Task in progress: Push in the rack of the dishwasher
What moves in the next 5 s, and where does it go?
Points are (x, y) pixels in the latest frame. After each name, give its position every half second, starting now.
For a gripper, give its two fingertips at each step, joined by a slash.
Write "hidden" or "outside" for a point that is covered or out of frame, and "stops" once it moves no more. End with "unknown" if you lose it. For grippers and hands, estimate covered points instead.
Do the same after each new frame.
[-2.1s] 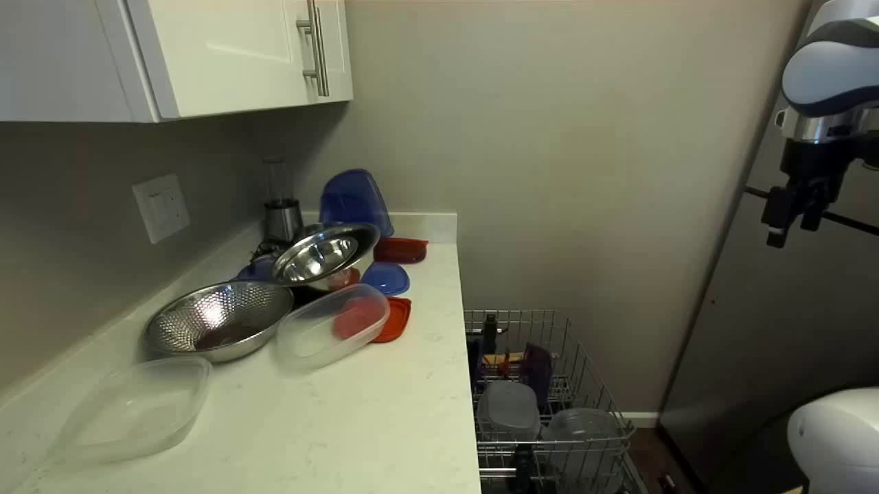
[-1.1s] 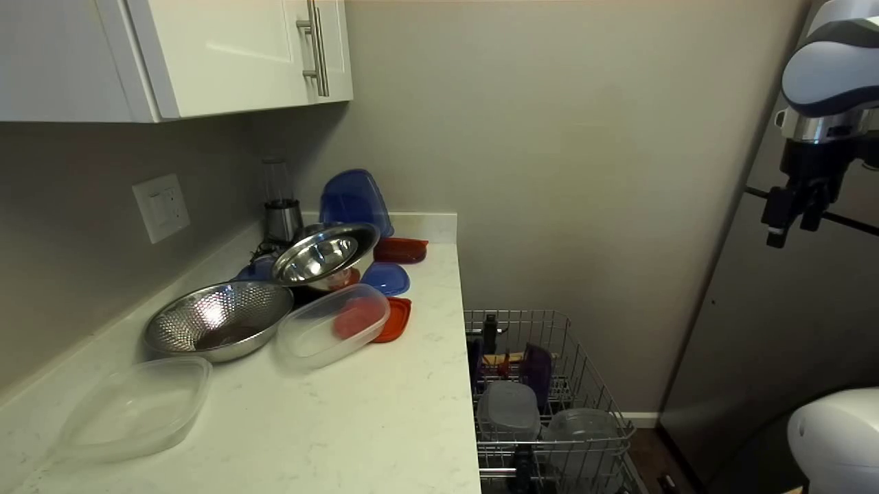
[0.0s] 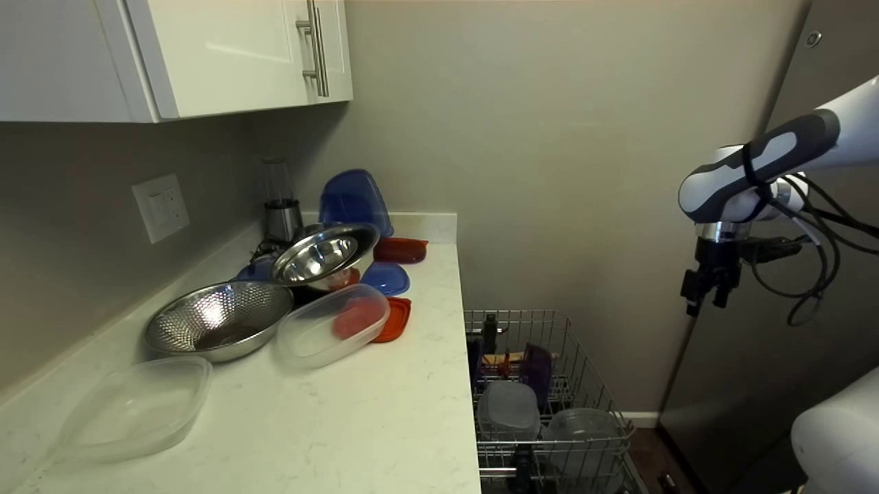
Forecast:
gripper: (720, 307)/(694, 315) (701, 331)/(673, 335) (681, 339)/(652, 342) (680, 340)/(651, 343) (672, 347)/(644, 350) (656, 361)/(629, 363) (640, 374)/(614, 376) (633, 370)/(608, 376) (634, 358)/(609, 365) (634, 355)/(609, 359) (621, 363)/(594, 364)

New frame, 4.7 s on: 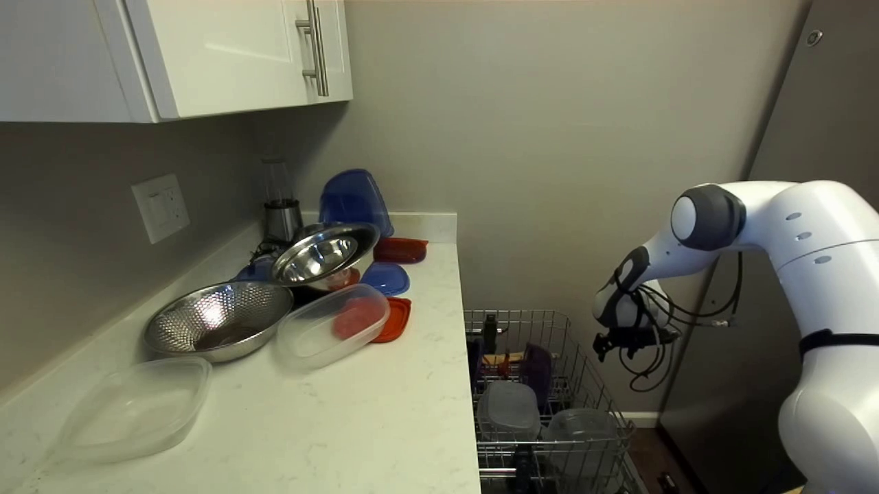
wire dishwasher rack with containers: (530, 398) (529, 398) (523, 398) (507, 398) (482, 398) (458, 399) (435, 399) (419, 399) (412, 399) stops
gripper: (628, 358)/(602, 361) (619, 367)/(592, 367) (616, 372)/(589, 373) (600, 393)/(573, 395) (572, 407)/(546, 410) (557, 407)/(531, 410) (528, 408)/(502, 411) (522, 403)/(496, 407) (561, 379)/(535, 382) (584, 369)/(555, 372) (598, 360)/(568, 362)

